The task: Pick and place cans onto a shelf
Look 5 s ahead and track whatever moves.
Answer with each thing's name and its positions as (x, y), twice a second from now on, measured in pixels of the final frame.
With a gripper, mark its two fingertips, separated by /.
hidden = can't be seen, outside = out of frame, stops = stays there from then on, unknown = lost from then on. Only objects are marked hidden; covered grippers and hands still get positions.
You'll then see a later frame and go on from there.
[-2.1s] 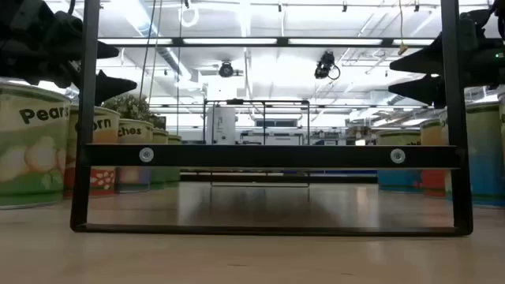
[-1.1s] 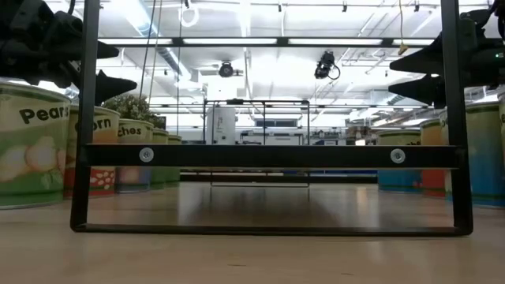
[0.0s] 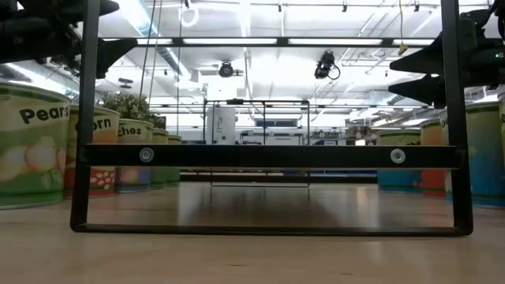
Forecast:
green Pears can: (28, 145) (28, 145) (28, 145) (28, 145) (28, 145) (28, 145) (28, 145) (27, 145) (26, 146) (72, 102) (154, 51)
robot's left gripper: (139, 43)/(122, 8) (139, 64)/(135, 36) (138, 50)/(105, 0) (138, 44)/outside (81, 31)/outside outside outside (14, 131)/outside (30, 130)/(13, 124) (13, 100)/outside (162, 47)/(170, 19)

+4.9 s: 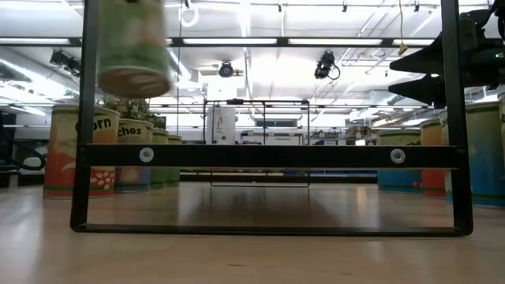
green Pears can: (133, 44) (240, 77) (275, 117) (282, 126) (285, 130) stops
robot's left gripper: (137, 43)/(141, 7) (233, 77)/(248, 63) (268, 112)/(282, 106) (282, 126)/(295, 118) (284, 124)/(297, 119) (277, 126)/(301, 119) (282, 123)/(304, 114) (283, 98)/(302, 90) (273, 98)/(264, 101) (276, 106)/(267, 111) (273, 108)/(268, 111)

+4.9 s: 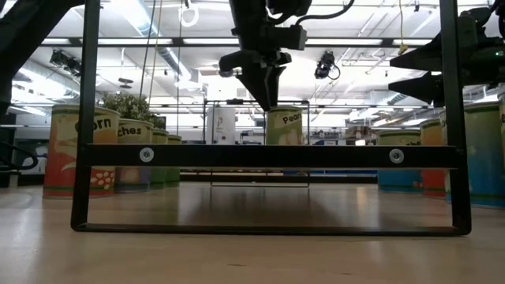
robot's left gripper: (273, 108)/(267, 111) (271, 109)/(267, 111) (271, 109)/(269, 110) (273, 109)/(273, 109) (281, 104)/(280, 105) (268, 85)/(264, 87) (254, 104)/(254, 108) (263, 111)/(263, 115) (223, 78)/(220, 73) (189, 36)/(181, 28) (137, 11)/(132, 2)

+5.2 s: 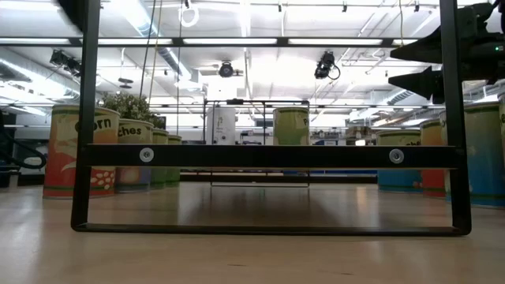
red-orange Corn can: (81, 151) (81, 151) (87, 152) (99, 152) (110, 152) (123, 137) (155, 63) (236, 86) (316, 108) (315, 104) (296, 107)
robot's left gripper: (84, 35)/(78, 27) (7, 106)/(15, 109) (52, 153)/(73, 155) (83, 151)/(104, 147) (115, 142)/(137, 135) (115, 143)/(134, 137) (158, 67)/(177, 46) (250, 106)/(274, 84) (308, 114)/(333, 92) (304, 119)/(333, 92) (288, 75)/(306, 63)

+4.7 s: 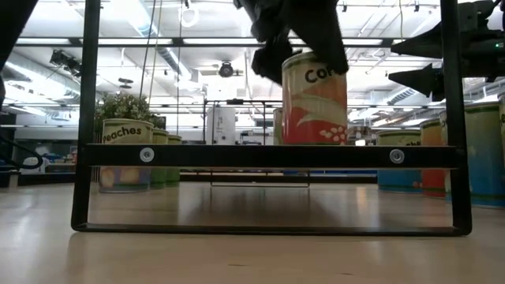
red-orange Corn can: (315, 103) (284, 110) stops
purple Peaches can: (126, 155) (126, 155) (126, 155) (126, 155) (126, 155) (128, 155) (131, 155) (154, 129) (205, 93) (232, 117) (238, 127)
robot's left gripper: (312, 101)/(343, 72) (270, 63)/(288, 46) (204, 44)/(217, 28) (109, 82)/(127, 76) (65, 142)/(108, 133) (109, 148)/(146, 140) (123, 146)/(156, 141) (139, 126)/(164, 116) (197, 85)/(218, 74) (234, 115)/(242, 103) (236, 124)/(238, 119)

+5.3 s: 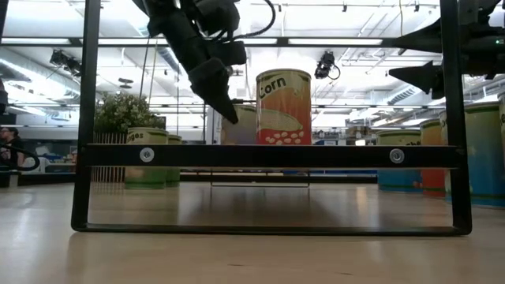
green Oranges can: (147, 158) (147, 158) (147, 158) (147, 158) (147, 158) (147, 158) (147, 158) (159, 143) (196, 126) (236, 119) (238, 125)
robot's left gripper: (235, 121)/(236, 122) (230, 105)/(228, 118) (220, 95)/(224, 113) (181, 100)/(192, 102) (118, 98)/(132, 100) (104, 152)/(122, 155) (137, 146)/(157, 149) (143, 142)/(158, 143) (195, 99)/(206, 89) (230, 114)/(238, 110) (228, 120)/(236, 116)

